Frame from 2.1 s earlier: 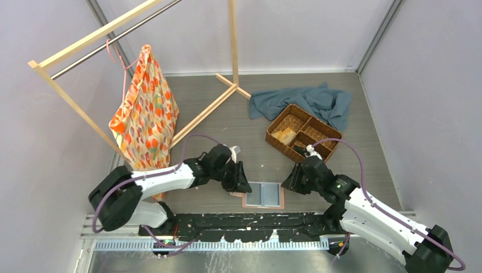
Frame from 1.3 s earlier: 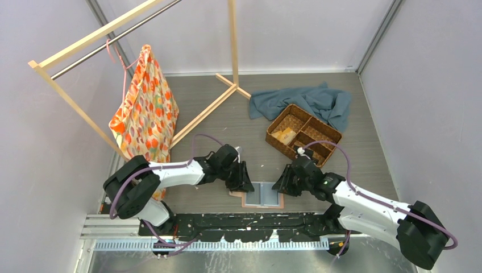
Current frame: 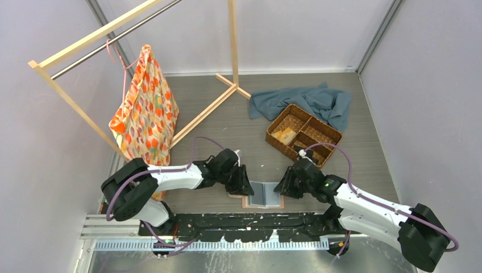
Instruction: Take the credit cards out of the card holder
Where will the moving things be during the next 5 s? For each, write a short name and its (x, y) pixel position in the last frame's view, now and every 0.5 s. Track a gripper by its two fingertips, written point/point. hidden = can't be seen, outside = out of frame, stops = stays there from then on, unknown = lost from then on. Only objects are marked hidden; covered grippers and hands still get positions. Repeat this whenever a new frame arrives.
pink card holder: (263, 195) (263, 198) (263, 198) (263, 198) (263, 198) (263, 198) (263, 198) (261, 199) (259, 199) (255, 199) (250, 199)
gold credit card: hidden (270, 196) (270, 196) (270, 196) (270, 196) (270, 196) (269, 196) (266, 197) (264, 197) (260, 198) (256, 198)
robot's left gripper: (249, 194)/(254, 193) (270, 193)/(275, 193) (269, 194)/(273, 193) (258, 197)/(263, 196) (259, 196)/(264, 194) (259, 196)/(264, 194) (260, 196)/(264, 194) (259, 196)/(262, 195) (257, 196)/(258, 196) (253, 196)/(253, 195) (248, 196)/(248, 196)
robot's right gripper: (275, 190)/(280, 192) (275, 189)/(281, 191) (280, 185)/(286, 187) (272, 186)/(277, 188) (270, 190)/(275, 191) (272, 190)/(276, 191) (272, 192)/(276, 193) (268, 192)/(271, 193) stops

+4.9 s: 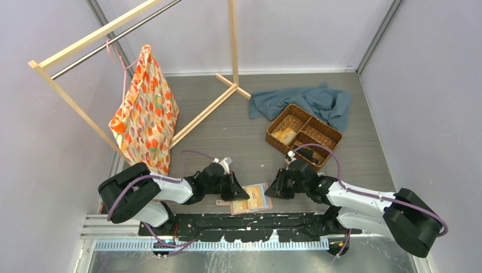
gold credit card: (256, 198) (255, 198) (253, 198) (253, 198) (253, 198) (254, 198) (254, 198) (252, 198) (244, 198) (238, 199) (238, 198)
robot's left gripper: (248, 196)/(248, 196) (247, 197)/(248, 197) (245, 198)/(248, 196) (243, 197)/(244, 196) (245, 198)/(247, 197) (248, 197)/(248, 197) (247, 197)/(247, 197) (244, 197)/(245, 197) (238, 196)/(238, 196) (232, 198)/(232, 198) (230, 198)/(230, 198)
robot's right gripper: (266, 194)/(268, 194) (269, 195)/(271, 196) (267, 191)/(270, 192) (263, 190)/(266, 191) (263, 190)/(265, 190) (262, 190)/(264, 191) (259, 192)/(261, 193) (259, 192)/(261, 193) (259, 192)/(261, 192) (260, 192)/(262, 192) (256, 187)/(262, 189)

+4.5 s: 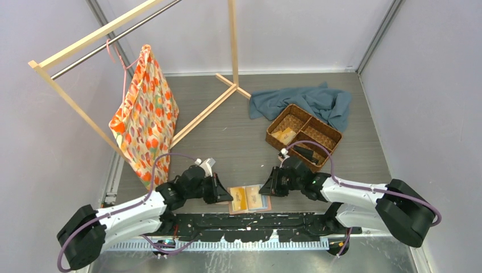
gold credit card: (238, 199) (238, 198) (238, 196) (238, 195) (240, 193) (263, 155) (281, 127) (285, 129) (288, 132) stops
robot's left gripper: (232, 198)/(232, 198) (230, 198)/(230, 198) (232, 195)/(233, 195) (232, 193)/(233, 193) (233, 191)/(233, 191) (228, 188)/(231, 187) (226, 188)/(229, 187) (223, 188)/(227, 187) (230, 191)/(233, 189) (231, 196)/(234, 195) (231, 196)/(234, 195)
robot's right gripper: (260, 192)/(262, 192) (256, 187)/(262, 188) (243, 186)/(249, 189) (240, 188)/(244, 191) (240, 192)/(241, 192) (261, 148)/(261, 148) (286, 123)/(286, 123) (291, 118)/(303, 124) (277, 152)/(286, 154) (246, 191)/(252, 191) (245, 195)/(250, 195)

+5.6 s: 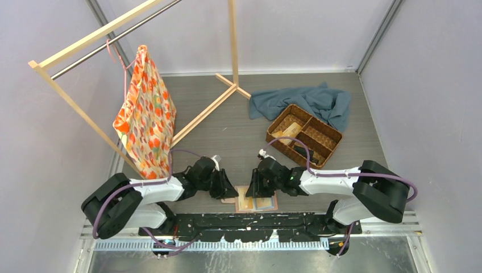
robot's left gripper: (236, 195)/(238, 194) (238, 195)/(240, 194) (241, 195)/(242, 195) (240, 194)/(240, 194) (240, 192)/(240, 192) (237, 183)/(241, 182) (253, 194)/(256, 193) (254, 193)/(257, 193) (242, 195)/(245, 194) (242, 194)/(245, 193) (220, 183)/(223, 182)
robot's right gripper: (247, 195)/(252, 196) (249, 195)/(253, 196) (252, 195)/(256, 195) (254, 194)/(256, 194) (252, 191)/(254, 191) (263, 188)/(265, 188) (269, 190)/(272, 191) (271, 190)/(276, 192) (268, 192)/(273, 193) (257, 189)/(261, 190) (241, 188)/(245, 188)

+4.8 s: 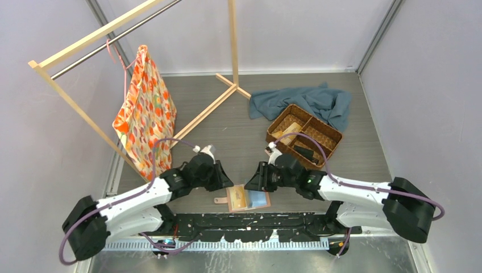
robot's left gripper: (229, 185)/(232, 184) (219, 187)/(223, 186) (230, 189)/(235, 187) (234, 191)/(240, 189) (230, 191)/(238, 189) (234, 194)/(241, 193) (245, 189)/(252, 188) (261, 189)/(267, 188) (245, 193)/(250, 191) (235, 195)/(238, 194) (238, 195)/(241, 194)
robot's right gripper: (245, 187)/(250, 188) (240, 188)/(244, 188) (254, 189)/(260, 189) (257, 190)/(262, 190) (257, 189)/(262, 190) (257, 189)/(263, 190) (258, 190)/(264, 190) (269, 181)/(275, 182) (259, 188)/(263, 189) (246, 193)/(250, 194) (247, 192)/(250, 193)

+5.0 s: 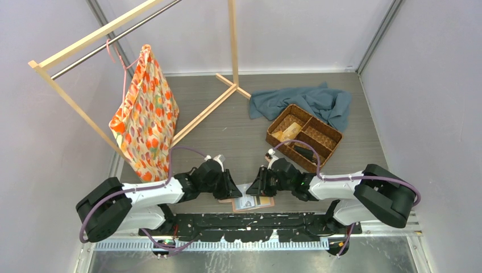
robot's right gripper: (247, 192)/(250, 193) (251, 190)/(254, 190) (252, 191)/(255, 191) (252, 190)/(255, 191) (253, 191)/(256, 191) (252, 190)/(255, 191) (252, 190)/(255, 191) (254, 189)/(257, 190) stops

